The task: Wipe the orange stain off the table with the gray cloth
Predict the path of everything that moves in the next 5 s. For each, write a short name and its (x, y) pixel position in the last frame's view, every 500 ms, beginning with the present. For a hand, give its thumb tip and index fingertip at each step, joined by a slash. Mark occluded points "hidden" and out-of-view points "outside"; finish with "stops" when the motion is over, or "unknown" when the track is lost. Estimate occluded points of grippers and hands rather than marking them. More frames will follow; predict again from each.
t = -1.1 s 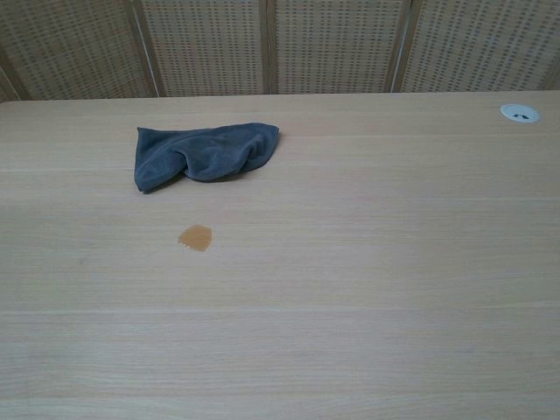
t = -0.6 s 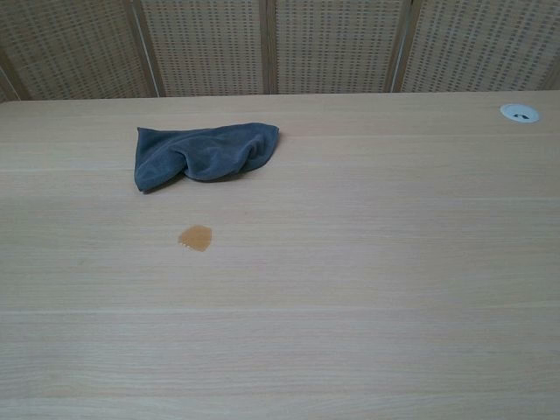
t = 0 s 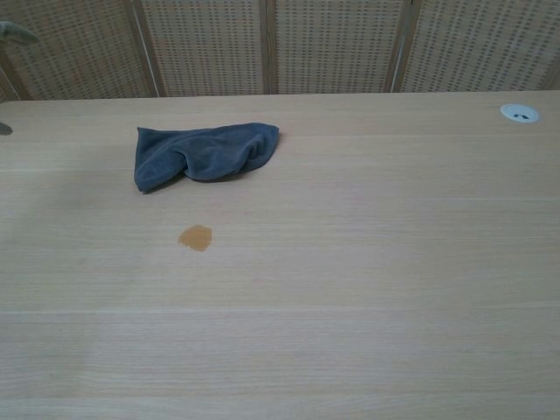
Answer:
gray cloth: (204, 154) (204, 154) (204, 154) (204, 154) (202, 156) (198, 159) (180, 148) (159, 129) (151, 140) (188, 187) (228, 219)
five-fingered robot hand: (10, 132)/(37, 41) (103, 128)/(133, 54) (163, 145)/(189, 81) (184, 163)/(208, 105) (191, 174)/(212, 124) (187, 179)/(200, 140) (180, 150)/(184, 115) (159, 127)/(162, 88) (150, 136)/(156, 93) (183, 181)/(197, 139) (217, 213)/(235, 175)

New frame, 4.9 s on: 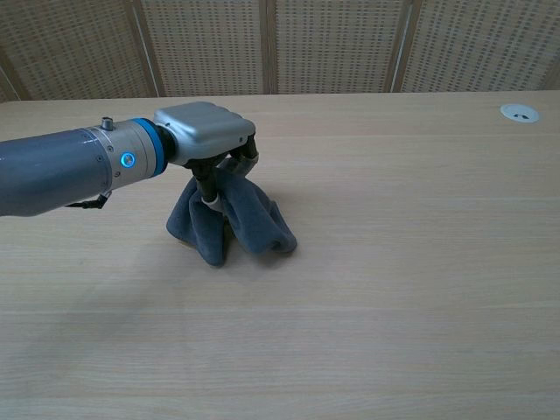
gray cloth: (232, 218) (214, 226) (143, 228) (126, 228) (206, 224) (292, 167) (243, 86) (51, 128) (39, 134) (79, 163) (61, 161)
five-fingered robot hand: (223, 211)/(241, 172) (193, 221)/(211, 185) (109, 228)/(127, 194) (104, 227)/(122, 194) (205, 222)/(222, 189) (289, 159)/(296, 118) (244, 68)/(242, 23) (48, 110)/(52, 72) (30, 120)/(20, 85) (49, 120)/(76, 32) (39, 101)/(60, 7)

